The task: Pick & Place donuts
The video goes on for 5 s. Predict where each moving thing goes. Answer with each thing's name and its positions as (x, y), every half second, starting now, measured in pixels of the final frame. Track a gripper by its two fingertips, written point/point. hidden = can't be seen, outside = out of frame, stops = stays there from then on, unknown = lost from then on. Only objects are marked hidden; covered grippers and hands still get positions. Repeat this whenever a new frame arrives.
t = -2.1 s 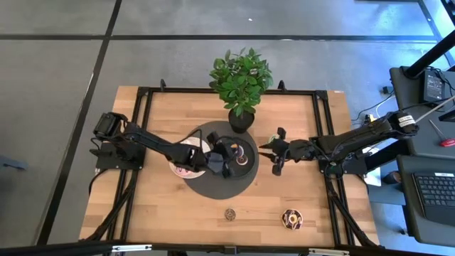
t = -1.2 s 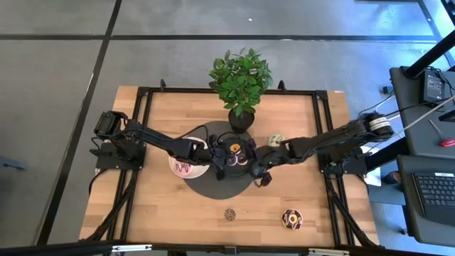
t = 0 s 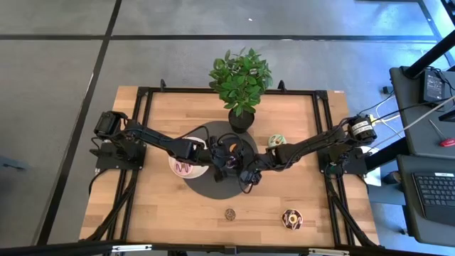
robot's left gripper: (229, 159)/(229, 159) (230, 159)/(230, 159) (230, 159)/(230, 160) (227, 156)/(229, 162) stops
robot's right gripper: (233, 167)/(231, 164) (233, 166)/(232, 165) (232, 165)/(232, 165) (233, 165)/(233, 165) (231, 161)/(231, 160) (232, 164)/(232, 164) (232, 162)/(232, 162) (232, 163)/(232, 162) (231, 161)/(231, 156) (238, 161)/(237, 156) (262, 156)/(262, 150)

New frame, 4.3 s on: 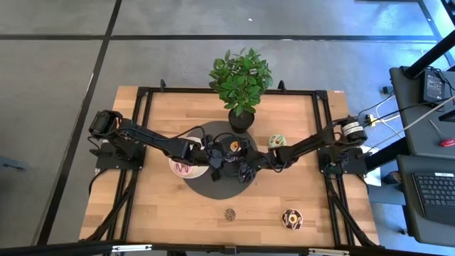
small brown sprinkled donut: (230, 214) (230, 214) (230, 214) (230, 214) (230, 214) (230, 214) (230, 215) (229, 213) hidden (238, 151) (238, 152)
robot's left gripper: (224, 154)/(227, 161) (224, 154)/(226, 161) (224, 157)/(227, 164) (235, 190)/(234, 198) (232, 204)/(231, 212) (230, 208)/(228, 216) (232, 209)/(230, 216) (231, 210)/(230, 214) (232, 181)/(232, 182) (235, 149)/(236, 150) (237, 151)/(237, 152)
robot's right gripper: (232, 161)/(232, 156) (255, 162)/(254, 156) (264, 154)/(264, 149) stops

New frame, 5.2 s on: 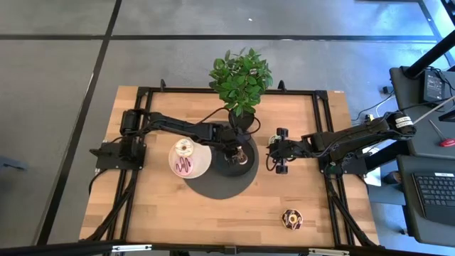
large green iced donut: (277, 143) (277, 143) (277, 143) (277, 143) (277, 143) (277, 143) (272, 143) (256, 147) (230, 155) (208, 160) (203, 160)
robot's left gripper: (237, 150)/(237, 152) (236, 149)/(237, 153) (232, 145)/(233, 150) (232, 153)/(232, 159) (226, 161)/(224, 167) (223, 167)/(221, 173) (223, 167)/(221, 173) (211, 162)/(209, 168) (204, 160)/(202, 166) stops
robot's right gripper: (267, 154)/(267, 148) (267, 154)/(267, 148) (267, 154)/(267, 148) (276, 151)/(277, 146) (276, 150)/(277, 145) (276, 150)/(277, 147) (278, 145)/(279, 144) (255, 154)/(255, 153) (231, 162)/(231, 162) (207, 166)/(207, 165) (204, 162)/(204, 162)

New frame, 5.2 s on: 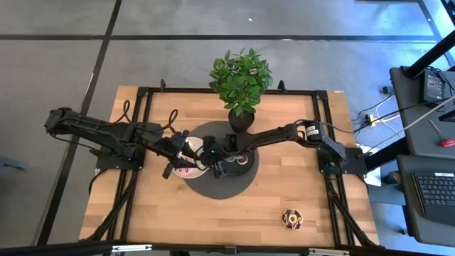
robot's right gripper: (204, 162)/(204, 162) (206, 161)/(205, 159) (207, 163)/(206, 158) (212, 164)/(210, 158) (249, 181)/(247, 175) (287, 212)/(283, 206) (292, 218)/(289, 212) stops

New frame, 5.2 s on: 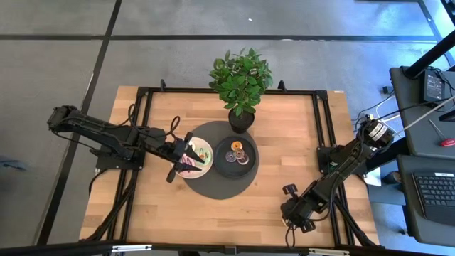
large chocolate drizzled donut: (291, 218) hidden hidden (220, 165) (221, 186) (222, 189) (218, 193) (218, 193) (218, 193) (218, 193) (214, 185)
robot's left gripper: (204, 163)/(202, 169) (204, 163)/(202, 169) (200, 162)/(198, 168) (198, 159)/(196, 165) (198, 160)/(196, 166) (201, 159)/(200, 165) (211, 172)/(210, 178) (218, 184)/(218, 190) (216, 183)/(216, 188) (216, 184)/(216, 190) (217, 186)/(217, 187)
robot's right gripper: (291, 215)/(290, 212) (274, 190)/(274, 190) (225, 158)/(225, 158) (218, 162)/(218, 162) (219, 179)/(218, 179) (222, 188)/(220, 185) (245, 182)/(241, 175) (256, 160)/(257, 152) stops

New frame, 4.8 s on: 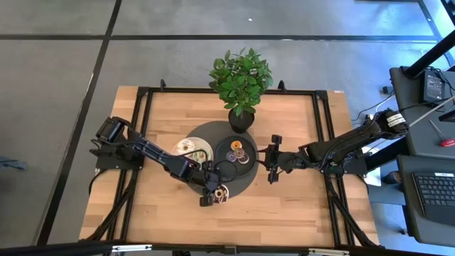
large chocolate drizzled donut: (219, 193) (207, 172) (193, 154) stops
robot's left gripper: (218, 186)/(218, 189) (205, 167)/(205, 167) (190, 150)/(190, 150) (188, 152)/(188, 152) (186, 150)/(187, 151) (186, 149)/(188, 151) (187, 151)/(188, 154) (186, 151)/(189, 156) (185, 146)/(187, 151) (182, 130)/(185, 135) (179, 129)/(181, 135)
robot's right gripper: (256, 160)/(257, 152) (257, 160)/(258, 152) (257, 160)/(258, 152) (257, 160)/(258, 152) (257, 160)/(258, 152) (257, 160)/(258, 152) (257, 160)/(258, 152) (257, 160)/(258, 152) (258, 163)/(259, 154) (274, 158)/(274, 150) (288, 146)/(288, 138)

